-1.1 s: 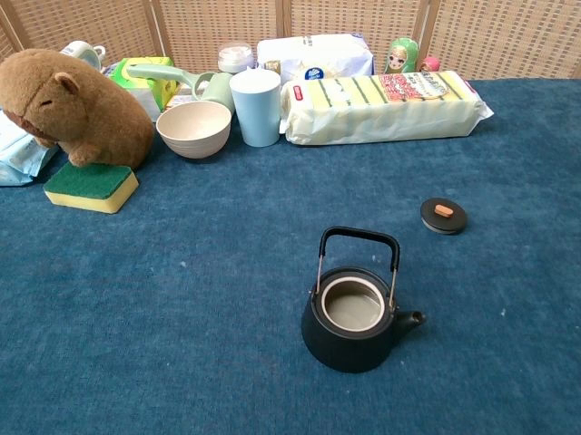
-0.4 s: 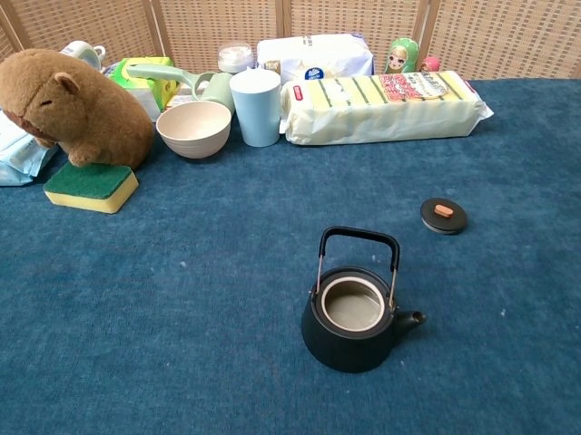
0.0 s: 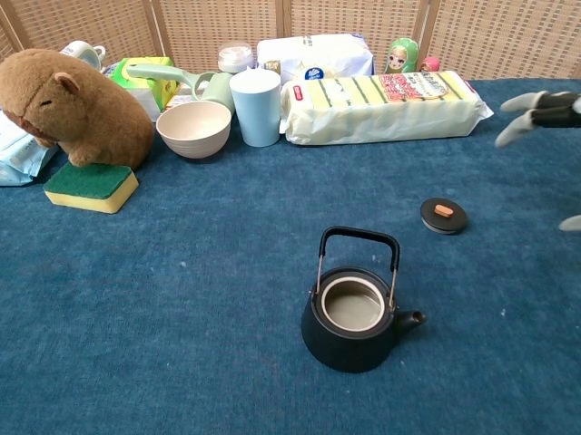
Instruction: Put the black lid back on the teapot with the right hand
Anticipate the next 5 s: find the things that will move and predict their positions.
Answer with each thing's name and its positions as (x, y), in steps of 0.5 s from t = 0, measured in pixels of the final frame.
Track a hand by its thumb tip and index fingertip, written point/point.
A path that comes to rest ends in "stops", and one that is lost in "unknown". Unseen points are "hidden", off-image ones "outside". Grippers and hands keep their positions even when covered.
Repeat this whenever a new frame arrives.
black lid with orange knob: (444, 216) (444, 216) (444, 216) (444, 216) (444, 216) (444, 215) (446, 209) (450, 195) (468, 171) (445, 223) (389, 270)
right robot hand: (561, 227)/(497, 144) (488, 225)/(434, 169) (471, 237)/(421, 188) (467, 236)/(422, 191) (464, 237)/(422, 194) (460, 237)/(424, 198) (460, 229)/(427, 193) (465, 216)/(429, 178) (489, 195)/(441, 152) (473, 248)/(411, 202) (421, 295)/(354, 252)

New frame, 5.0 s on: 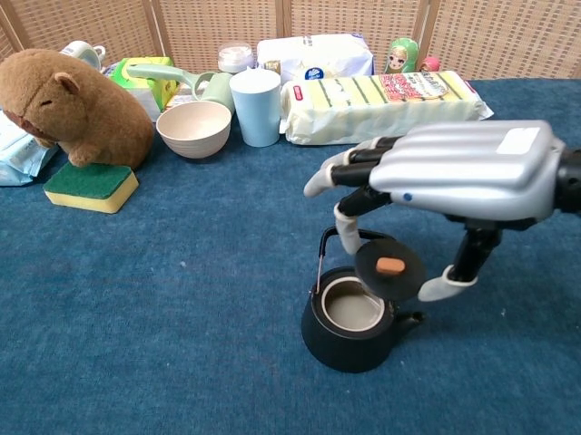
black lid with orange knob: (389, 270) (366, 289) (362, 291) (362, 293) (361, 296) (357, 300) (357, 300) (354, 301) stops
right robot hand: (421, 295)/(354, 252) (397, 313)/(330, 272) (393, 314)/(327, 275) (393, 316)/(327, 277) (393, 317)/(326, 278) (388, 308)/(320, 271) (386, 300)/(317, 261) (378, 304)/(312, 267) (380, 298)/(315, 261) (397, 263)/(310, 201) (460, 165)/(384, 83)

